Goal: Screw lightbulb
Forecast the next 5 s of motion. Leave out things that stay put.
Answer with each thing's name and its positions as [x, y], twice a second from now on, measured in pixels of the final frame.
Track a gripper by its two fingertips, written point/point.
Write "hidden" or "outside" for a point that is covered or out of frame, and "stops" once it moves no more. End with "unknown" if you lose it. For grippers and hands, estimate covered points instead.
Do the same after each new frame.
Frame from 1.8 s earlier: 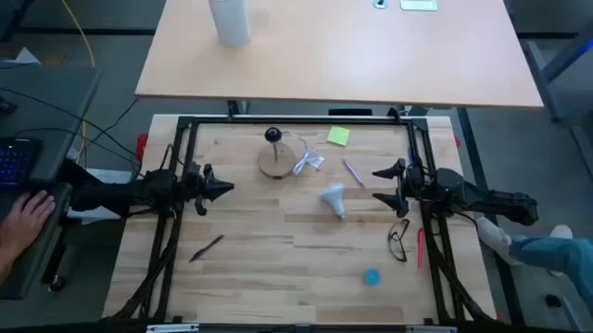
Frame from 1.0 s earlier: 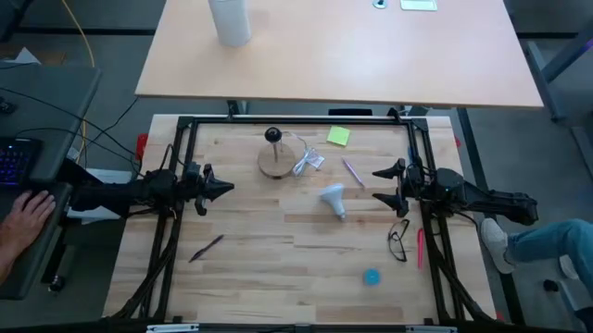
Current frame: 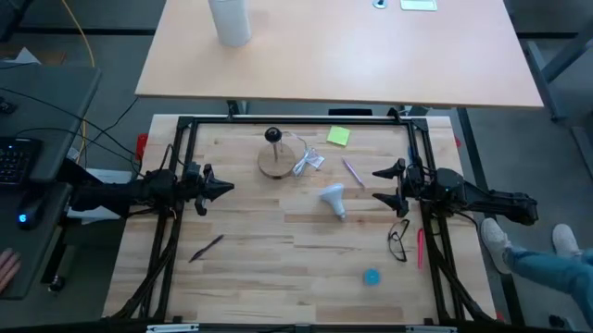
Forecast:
robot's left gripper: [234, 187]/[234, 187] [234, 187]/[234, 187] [234, 187]/[234, 187] [234, 187]/[234, 187] [234, 187]/[234, 187] [234, 187]/[234, 187] [234, 187]/[234, 187] [234, 187]/[234, 187] [234, 187]/[234, 187] [230, 178]/[230, 178] [245, 177]/[245, 185]

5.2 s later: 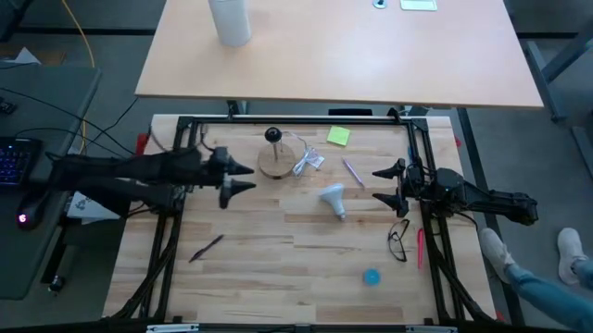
lamp with round wooden base: [276, 155] [276, 155] [276, 155] [276, 155] [273, 153] [264, 153] [261, 159] [279, 152] [280, 148] [282, 144] [284, 143]
robot's left gripper: [254, 172]/[256, 184] [260, 168]/[269, 176] [269, 154]/[278, 161] [274, 150]/[283, 157] [282, 154]/[283, 155] [266, 155]/[267, 155] [267, 164]/[268, 165] [285, 158]/[286, 159] [286, 154]/[287, 154] [293, 150]/[294, 150] [295, 153]/[295, 153]
robot's right gripper: [372, 194]/[371, 174] [372, 194]/[371, 174] [372, 194]/[371, 174] [372, 194]/[371, 174] [372, 194]/[371, 174] [372, 194]/[371, 174] [376, 184]/[376, 166] [398, 165]/[389, 149] [380, 142]/[376, 136] [332, 161]/[335, 144] [312, 171]/[312, 145]

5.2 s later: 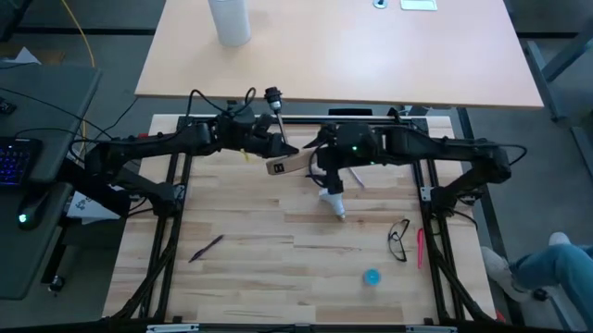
lamp with round wooden base: [284, 142] [286, 144] [294, 148] [307, 136] [308, 128] [304, 132] [301, 134] [297, 134] [296, 135] [284, 143] [281, 152]
white light bulb: [335, 199] [335, 199] [335, 199] [335, 199] [330, 203] [323, 209] [320, 222] [320, 238] [326, 252] [349, 258] [358, 257]
robot's left gripper: [296, 151]/[297, 151] [296, 152]/[297, 152] [294, 143]/[297, 142] [260, 125]/[266, 129] [263, 134]/[265, 149] [271, 134]/[273, 149] [274, 139]/[275, 155] [279, 146]/[279, 161] [283, 149]/[283, 157] [270, 155]/[270, 163] [259, 161]/[256, 168]
robot's right gripper: [306, 174]/[304, 149] [300, 166]/[299, 154] [307, 173]/[306, 163] [317, 154]/[318, 145] [311, 150]/[314, 142] [309, 150]/[311, 141] [308, 154]/[309, 145] [305, 154]/[306, 144] [305, 155]/[306, 145] [309, 158]/[312, 140] [361, 161]/[370, 147]

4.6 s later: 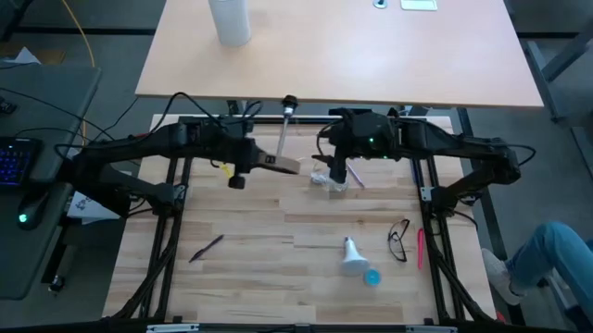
lamp with round wooden base: [281, 145] [281, 154] [281, 163] [282, 169] [285, 165] [286, 161] [288, 150] [290, 135] [290, 126] [288, 131] [287, 133]
white light bulb: [354, 259] [360, 257] [365, 255] [369, 254] [365, 256] [355, 259] [346, 260] [348, 260] [352, 260] [361, 257] [367, 255]
robot's left gripper: [266, 156]/[264, 163] [259, 164]/[255, 171] [259, 171]/[254, 177] [266, 171]/[262, 176] [267, 172]/[263, 178] [268, 170]/[265, 177] [254, 156]/[257, 177] [258, 146]/[260, 140] [260, 141]/[261, 129] [269, 144]/[274, 133] [271, 150]/[276, 141]
robot's right gripper: [314, 157]/[319, 138] [363, 164]/[371, 152] [326, 171]/[328, 170] [294, 161]/[298, 159] [283, 155]/[287, 153] [286, 152]/[287, 152] [294, 130]/[295, 130] [301, 114]/[302, 114] [293, 116]/[294, 115] [289, 121]/[290, 120] [288, 123]/[289, 122]

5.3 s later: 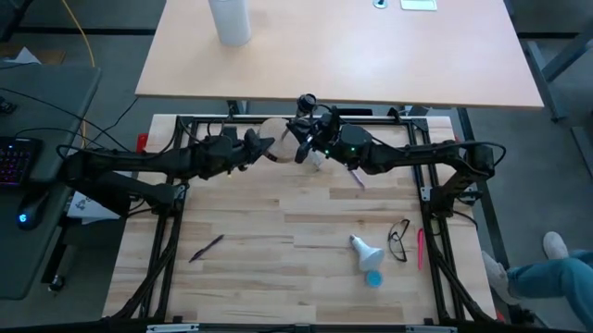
lamp with round wooden base: [285, 132] [279, 133] [258, 131] [253, 147] [258, 153] [258, 155] [258, 158] stops
robot's left gripper: [271, 146]/[274, 142] [262, 142]/[265, 140] [239, 138]/[244, 137] [233, 144]/[239, 145] [238, 148]/[243, 150] [239, 149]/[244, 152] [239, 149]/[243, 153] [237, 152]/[242, 156] stops
robot's right gripper: [287, 123]/[289, 122] [287, 133]/[293, 124] [319, 169]/[325, 159] [347, 207]/[352, 197] [382, 261]/[386, 249] [356, 283]/[362, 273] [355, 258]/[364, 253] [353, 244]/[360, 238] [357, 246]/[364, 240] [355, 251]/[363, 245] [358, 252]/[365, 246]

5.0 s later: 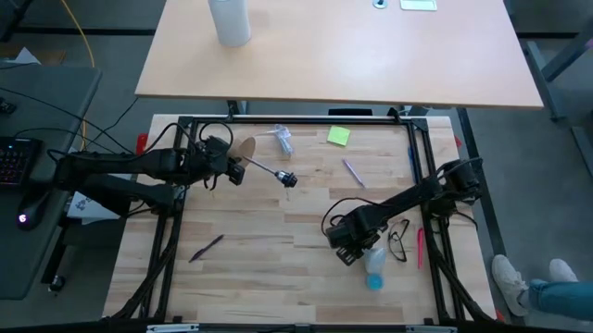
lamp with round wooden base: [257, 160] [251, 161] [254, 155] [249, 148] [251, 144] [255, 142] [256, 140] [257, 138] [259, 135] [261, 130] [266, 130]
white light bulb: [370, 256] [369, 247] [335, 210] [325, 201] [322, 196] [325, 188] [332, 175] [337, 163] [337, 156] stops
robot's left gripper: [233, 154]/[239, 157] [226, 156]/[232, 158] [232, 149]/[238, 152] [229, 141]/[235, 146] [231, 136]/[236, 142] [230, 134]/[236, 140] [231, 135]/[237, 139] [238, 137]/[244, 139] [238, 136]/[245, 137] [242, 127]/[249, 129] [248, 127]/[255, 130]
robot's right gripper: [358, 252]/[365, 246] [355, 243]/[360, 236] [319, 212]/[321, 206] [309, 199]/[308, 195] [306, 195]/[306, 192] [306, 193]/[307, 191] [315, 176]/[318, 170] [323, 155]/[326, 147] [327, 152]/[329, 143] [324, 153]/[325, 144] [322, 154]/[324, 146]

